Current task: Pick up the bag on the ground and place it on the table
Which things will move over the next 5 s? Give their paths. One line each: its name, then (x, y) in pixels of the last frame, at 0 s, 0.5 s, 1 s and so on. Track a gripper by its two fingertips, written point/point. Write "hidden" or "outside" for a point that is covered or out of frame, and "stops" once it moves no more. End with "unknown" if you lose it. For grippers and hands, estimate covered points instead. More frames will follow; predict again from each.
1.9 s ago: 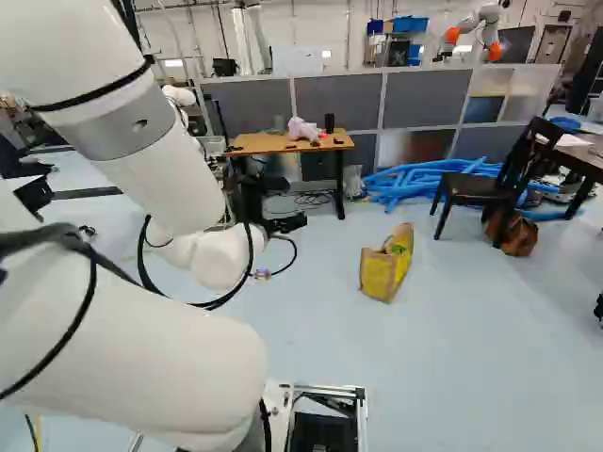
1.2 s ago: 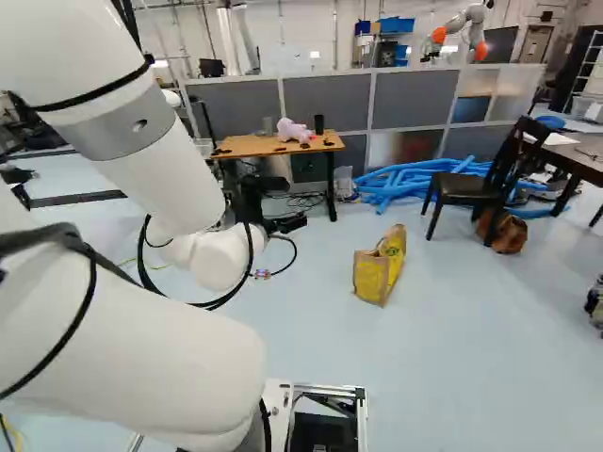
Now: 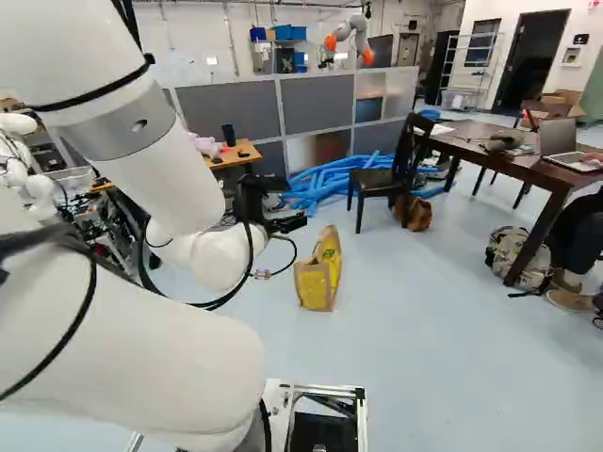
yellow burlap tote bag: (318, 271) (307, 278) (304, 287) (301, 299) (298, 312) stops
black two-finger gripper: (205, 227)/(305, 218) (205, 227)/(305, 218) (205, 227)/(305, 218) (205, 227)/(305, 218) (205, 227)/(305, 218) (212, 221)/(307, 214) (220, 216)/(308, 209) (228, 217)/(310, 213) (235, 219)/(312, 217) (242, 221)/(313, 221) (247, 223)/(314, 224)

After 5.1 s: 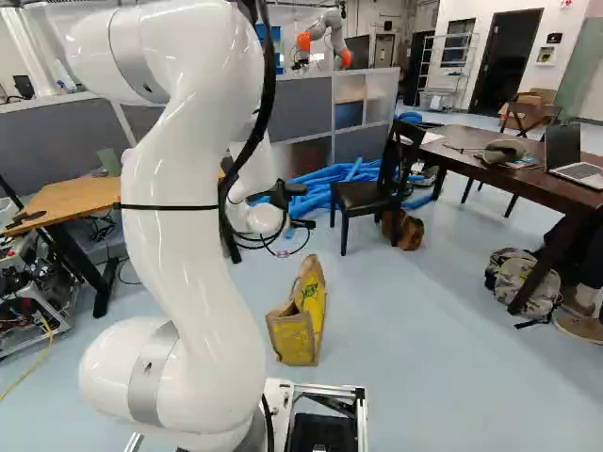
black two-finger gripper: (248, 223)/(315, 225) (251, 227)/(316, 231) (255, 232)/(317, 237) (259, 237)/(318, 243) (261, 243)/(319, 250) (264, 250)/(319, 257) (266, 256)/(319, 264) (268, 262)/(319, 270) (268, 268)/(319, 278) (270, 273)/(318, 282) (274, 280)/(316, 287)

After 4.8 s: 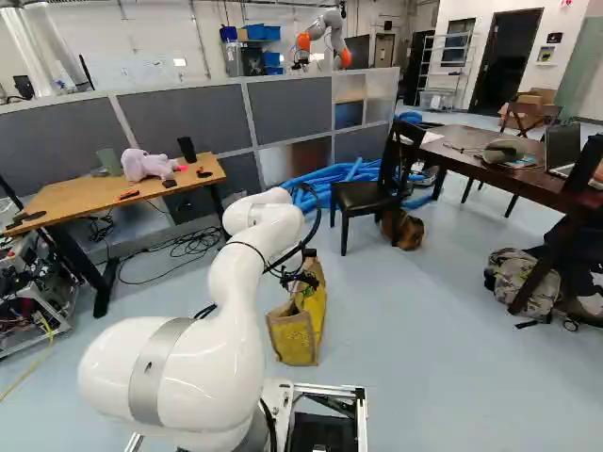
yellow burlap tote bag: (297, 315) (297, 315) (296, 315) (295, 315) (293, 312) (290, 312) (289, 313) (288, 313) (288, 309) (287, 306) (286, 303)
black two-finger gripper: (271, 277)/(318, 285) (278, 284)/(314, 290) (291, 291)/(304, 293) (297, 293)/(302, 294) (297, 291)/(301, 292) (296, 290)/(300, 291) (295, 291)/(299, 292) (295, 291)/(299, 292) (295, 287)/(298, 288) (294, 284)/(297, 285) (292, 281)/(296, 282)

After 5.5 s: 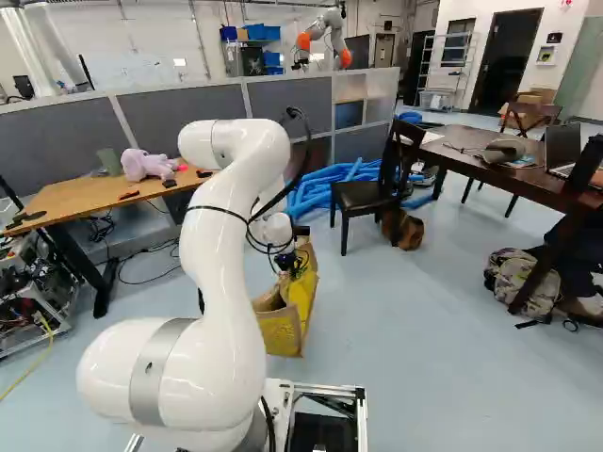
yellow burlap tote bag: (285, 299) (283, 298) (281, 297) (279, 294) (277, 291) (275, 288) (272, 285) (269, 282) (267, 280) (264, 275) (262, 268)
black two-finger gripper: (291, 278)/(295, 279) (290, 274)/(294, 275) (288, 272)/(292, 273) (287, 269)/(290, 270) (285, 265)/(289, 266) (284, 261)/(287, 262) (282, 257)/(285, 258) (280, 253)/(284, 254) (278, 250)/(282, 250) (278, 244)/(282, 245) (279, 236)/(283, 237)

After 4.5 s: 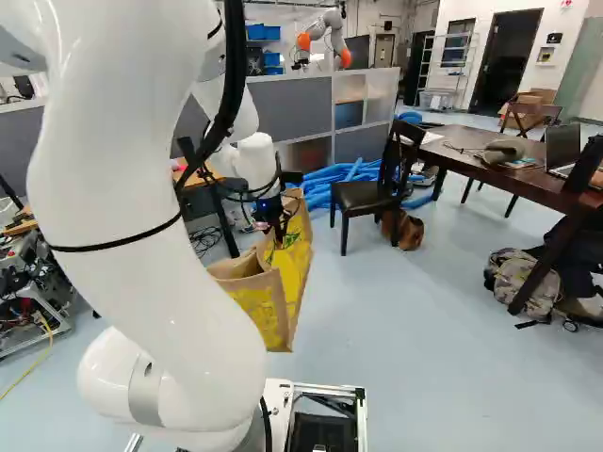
yellow burlap tote bag: (264, 275) (262, 268) (260, 260) (259, 252) (258, 244) stops
black two-finger gripper: (278, 244)/(282, 245) (279, 236)/(283, 237) (280, 228)/(284, 229) (279, 220)/(284, 221) (279, 212)/(284, 213) stops

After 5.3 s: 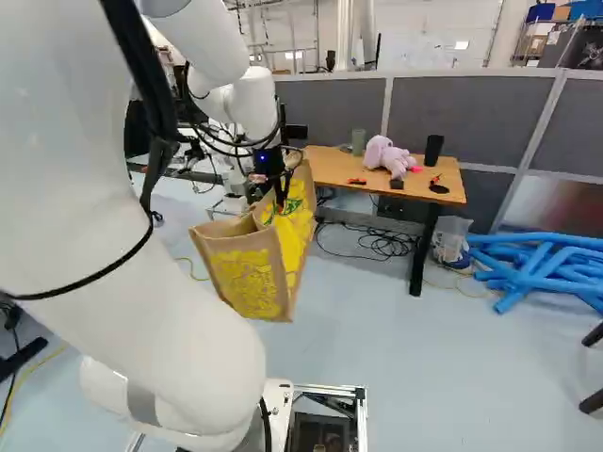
yellow burlap tote bag: (256, 241) (260, 242) (259, 242) (258, 241) (258, 241) (257, 236) (256, 226) (255, 215) (252, 206) (249, 199) (250, 199)
black two-finger gripper: (279, 208)/(284, 209) (279, 208)/(284, 209) (279, 208)/(284, 209) (279, 208)/(284, 209) (279, 208)/(284, 209) (279, 204)/(284, 205) (278, 195)/(283, 196) (277, 184)/(282, 185) (275, 175)/(280, 176) (273, 167)/(278, 168) (273, 167)/(278, 168)

